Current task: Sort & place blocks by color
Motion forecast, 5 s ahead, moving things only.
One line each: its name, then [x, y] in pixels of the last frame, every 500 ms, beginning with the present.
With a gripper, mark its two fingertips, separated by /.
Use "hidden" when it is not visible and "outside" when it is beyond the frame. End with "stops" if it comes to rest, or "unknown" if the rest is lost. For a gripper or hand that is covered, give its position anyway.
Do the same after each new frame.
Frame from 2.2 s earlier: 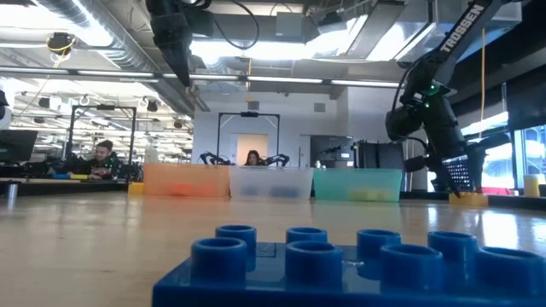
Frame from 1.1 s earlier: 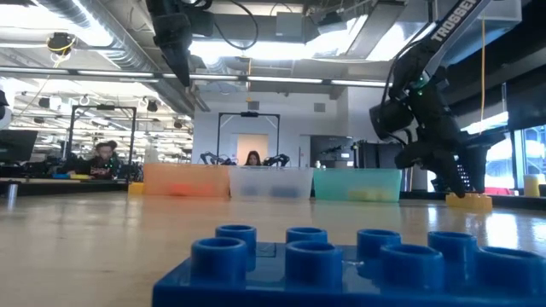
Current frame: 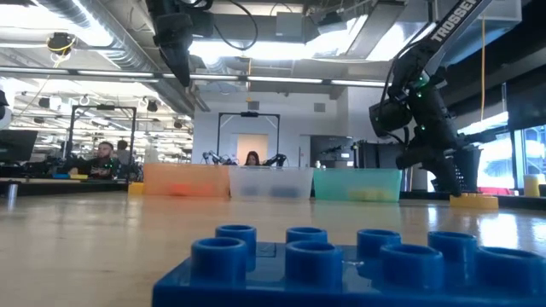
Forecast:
yellow block: [473, 201] [474, 201] [485, 202] [483, 197] [472, 188] [461, 178] [420, 165] [369, 162] [369, 185] [369, 194] [369, 194]
robot's right gripper: [459, 196]/[474, 191] [459, 196]/[474, 190] [478, 207]/[494, 201] [478, 209]/[493, 202] [480, 208]/[492, 203] [462, 193]/[472, 189] [411, 145]/[420, 143] [358, 161]/[367, 161] [356, 183]/[367, 181] [341, 143]/[353, 144] [354, 169]/[365, 170]

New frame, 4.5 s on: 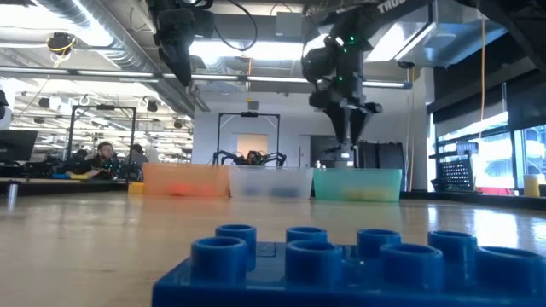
robot's left gripper: [187, 85]/[189, 81] [187, 84]/[189, 81] [187, 85]/[188, 81] [159, 90]/[166, 89] [124, 83]/[129, 79] [37, 58]/[40, 51] outside outside outside outside outside
robot's right gripper: [341, 143]/[353, 144] [354, 169]/[365, 170] [368, 182]/[378, 178] [341, 138]/[351, 137] [335, 93]/[341, 98] [343, 55]/[338, 65] [343, 26]/[339, 43] outside/[326, 20] outside/[326, 17] outside/[325, 18] outside/[324, 21]

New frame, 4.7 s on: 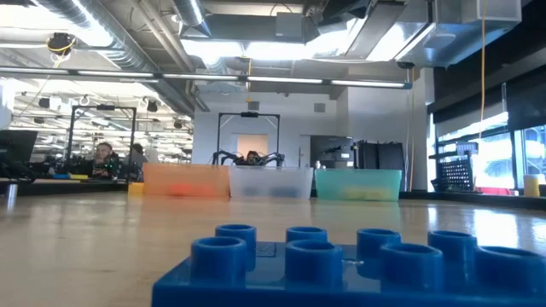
robot's right gripper: outside/[325, 18] outside/[325, 21] outside/[325, 21] outside/[325, 21] [325, 1]/[325, 22] [325, 2]/[324, 23] [325, 2]/[324, 23] [324, 3]/[324, 23] [322, 10]/[323, 29] stops

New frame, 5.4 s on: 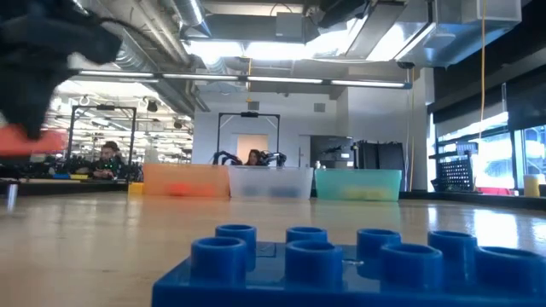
red block: [27, 142] [131, 113] [176, 109] [195, 141] [195, 167] [196, 171] [197, 171] [198, 171] [203, 178] [211, 183] [211, 183]
robot's left gripper: [18, 137]/[26, 139] [129, 111]/[139, 110] [184, 101]/[191, 100] [191, 137]/[197, 137] [196, 169]/[201, 170] [198, 166]/[204, 167] [197, 166]/[204, 167] [198, 166]/[205, 167] [198, 166]/[205, 167] [191, 155]/[199, 156] [187, 97]/[190, 93]
robot's right gripper: [322, 13]/[322, 29] [324, 16]/[326, 28] [320, 26]/[325, 35] [318, 38]/[327, 44] [318, 39]/[328, 45] [318, 39]/[328, 45] [318, 39]/[328, 45] [318, 39]/[328, 45] [318, 39]/[328, 45] [319, 38]/[328, 46] [350, 20]/[344, 38]

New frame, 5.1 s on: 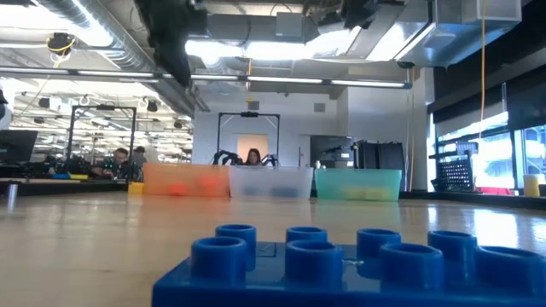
blue block: [358, 277] [358, 277] [358, 277] [358, 277] [358, 277] [357, 277] [350, 276] [316, 271] [239, 140] [255, 96] [280, 125]
robot's left gripper: [187, 88]/[189, 82] [166, 32]/[160, 18] outside outside outside outside outside outside outside outside [134, 15]/[133, 2]
robot's right gripper: [358, 7]/[347, 29] outside outside outside/[390, 111] outside/[351, 120] [405, 28]/[330, 110] outside/[375, 291] outside [245, 152]/[265, 166] [254, 96]/[268, 102] [282, 130]/[290, 132]

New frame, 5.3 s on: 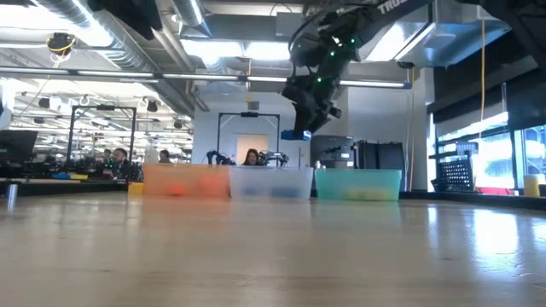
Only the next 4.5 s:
red block: [211, 183] [211, 183] [211, 183] [211, 183] [211, 183] [203, 183] [194, 183] [193, 183] [194, 183] [197, 183]
blue block: [296, 136] [288, 171] [288, 177] [288, 183] [288, 189] stops
robot's left gripper: [154, 35]/[160, 27] [161, 53]/[171, 48] [159, 74]/[171, 73] [144, 111]/[157, 114] [134, 151]/[147, 155] [137, 161]/[144, 164] [136, 142]/[141, 145] [134, 148]/[136, 151] [136, 169]/[139, 172] [139, 169]/[142, 173]
robot's right gripper: [296, 138]/[303, 139] [289, 171]/[294, 172] [290, 178]/[298, 178] [290, 146]/[301, 149] [285, 91]/[296, 98] [283, 88]/[293, 95] [283, 88]/[293, 95] [281, 86]/[291, 94] stops

